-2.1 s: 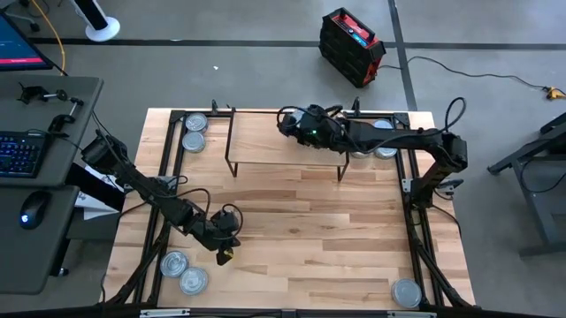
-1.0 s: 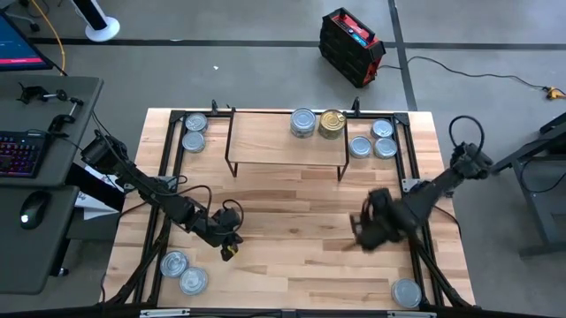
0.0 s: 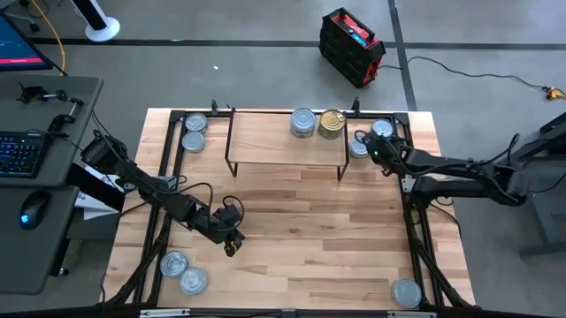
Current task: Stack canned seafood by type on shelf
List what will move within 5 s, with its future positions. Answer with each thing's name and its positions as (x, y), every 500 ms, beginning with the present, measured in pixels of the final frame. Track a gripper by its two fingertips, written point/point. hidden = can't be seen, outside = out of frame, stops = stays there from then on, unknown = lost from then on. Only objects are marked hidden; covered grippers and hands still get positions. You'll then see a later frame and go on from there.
silver seafood can: (360, 148) (359, 152) (368, 173) (360, 202) (329, 219) (311, 225) (309, 226) (308, 225) (301, 227) (297, 233) (303, 235)
robot's left gripper: (244, 238)/(244, 238) (245, 237)/(245, 237) (245, 237)/(245, 237) (245, 237)/(245, 237) (255, 242)/(255, 242) (275, 223)/(275, 223) (303, 230)/(303, 230) (298, 226)/(298, 226) (291, 225)/(291, 225) (286, 235)/(286, 235) (281, 238)/(281, 238)
robot's right gripper: (369, 148)/(369, 148) (361, 156)/(361, 156) (375, 177)/(375, 177) (367, 207)/(367, 207) (334, 222)/(334, 222) (301, 234)/(301, 234) (335, 237)/(335, 237) (325, 226)/(325, 226) (313, 227)/(313, 227) (302, 229)/(302, 229) (298, 229)/(298, 229)

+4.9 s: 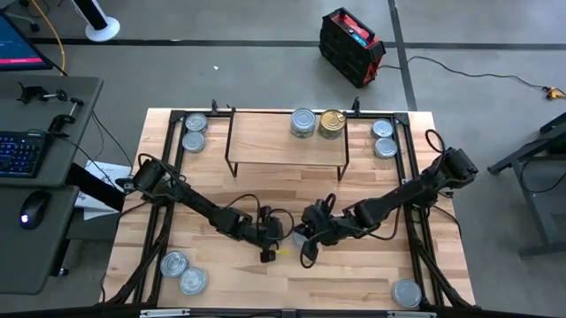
silver seafood can: (302, 236) (307, 232) (302, 232) (297, 233) (296, 233) (292, 235) (291, 233) (290, 230) (290, 227) (294, 228) (298, 229)
robot's left gripper: (282, 237)/(282, 237) (298, 231)/(298, 232) (289, 235)/(289, 235) (279, 232)/(279, 232) (289, 236)/(289, 236) (286, 238)/(286, 238) (284, 237)/(284, 237) (280, 238)/(280, 238) (294, 239)/(294, 239) (282, 230)/(282, 230) (263, 223)/(263, 223)
robot's right gripper: (294, 229)/(294, 229) (324, 236)/(324, 236) (315, 232)/(315, 232) (313, 232)/(313, 232) (317, 228)/(317, 228) (304, 232)/(304, 232) (295, 236)/(295, 236) (300, 227)/(300, 227) (315, 224)/(315, 224) (298, 228)/(298, 227) (296, 233)/(299, 218)

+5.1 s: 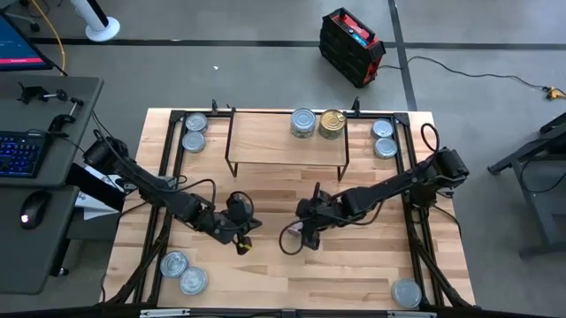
silver seafood can: (299, 229) (300, 229) (298, 210) (296, 177) (302, 149) (302, 148) (303, 148) (306, 148) (300, 151) (295, 154) (290, 155)
robot's right gripper: (299, 231)/(304, 215) (300, 240)/(305, 225) (305, 233)/(307, 226) (305, 189)/(309, 185) (305, 148)/(307, 150) (304, 143)/(309, 150) (303, 145)/(310, 153) (306, 142)/(318, 149) (301, 149)/(313, 153) (291, 172)/(295, 173) (275, 174)/(275, 174)

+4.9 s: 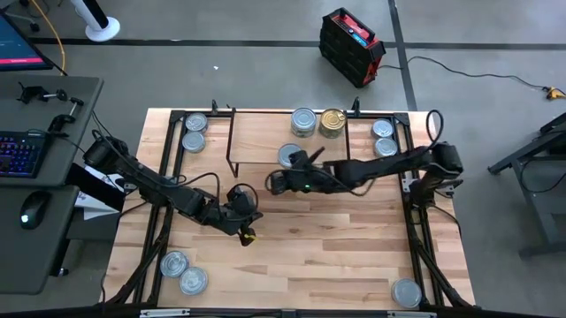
silver seafood can: (290, 156) (292, 152) (294, 148) (295, 144) hidden hidden hidden hidden (303, 147) stops
robot's left gripper: (262, 216)/(262, 216) (262, 217)/(262, 217) (262, 217)/(262, 217) (262, 218)/(262, 218) (262, 218)/(262, 218) (262, 218)/(262, 218) (262, 218)/(262, 218) (262, 218)/(262, 218) (261, 220)/(261, 220) (260, 227)/(260, 227) (261, 225)/(261, 225)
robot's right gripper: (273, 178)/(273, 178) (279, 170)/(279, 170) (292, 159)/(292, 159) (283, 155)/(283, 155) (278, 139)/(278, 139) (281, 143)/(281, 143) (286, 146)/(286, 146) (289, 144)/(289, 144) (298, 160)/(298, 160) (366, 220)/(366, 220) (396, 285)/(396, 285)

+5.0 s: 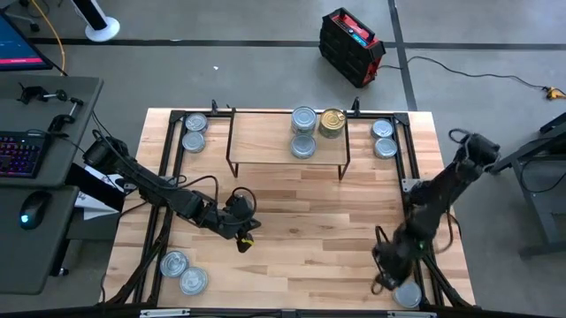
silver seafood can: (406, 292) (406, 292) (405, 294) (359, 278) (311, 235) (296, 217) (296, 216) (295, 218) (290, 223) (285, 229) (286, 227)
robot's left gripper: (261, 225)/(261, 225) (261, 226)/(261, 226) (252, 237)/(252, 237) (247, 227)/(247, 227) (259, 219)/(259, 219) (286, 220)/(286, 220) (287, 218)/(287, 218) (285, 220)/(285, 220) (277, 232)/(277, 232) (277, 238)/(277, 238) (267, 229)/(267, 229)
robot's right gripper: (399, 287)/(399, 287) (411, 291)/(411, 291) (410, 287)/(410, 287) (364, 276)/(364, 276) (303, 229)/(303, 229) (319, 227)/(319, 227) (318, 217)/(318, 217) (307, 221)/(307, 221) (299, 226)/(299, 226) (296, 221)/(296, 221) (287, 229)/(287, 229)

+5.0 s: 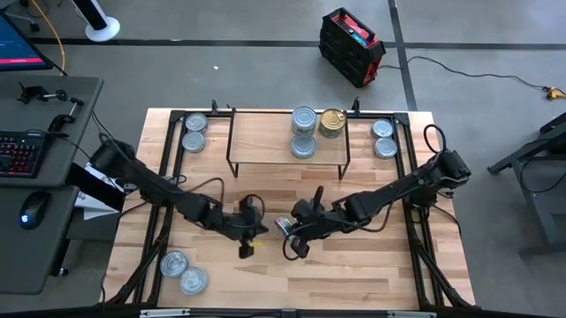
silver seafood can: (286, 227) (285, 226) hidden hidden (279, 204) (274, 201) (272, 202) (275, 213) (279, 227) stops
robot's left gripper: (269, 230)/(269, 230) (262, 222)/(262, 222) (261, 224)/(261, 224) (256, 222)/(256, 222) (255, 218)/(255, 218) (255, 217)/(255, 217) (273, 201)/(273, 201) (273, 213)/(273, 213) (286, 230)/(286, 230) (271, 221)/(272, 221) (269, 222)/(269, 222)
robot's right gripper: (287, 230)/(287, 229) (282, 234)/(292, 221) (275, 236)/(288, 221) (284, 235)/(295, 224) (326, 221)/(326, 221) (322, 216)/(323, 215) (316, 216)/(316, 216) (313, 217)/(314, 216) (311, 231)/(311, 230) (300, 239)/(300, 239) (293, 224)/(293, 224)

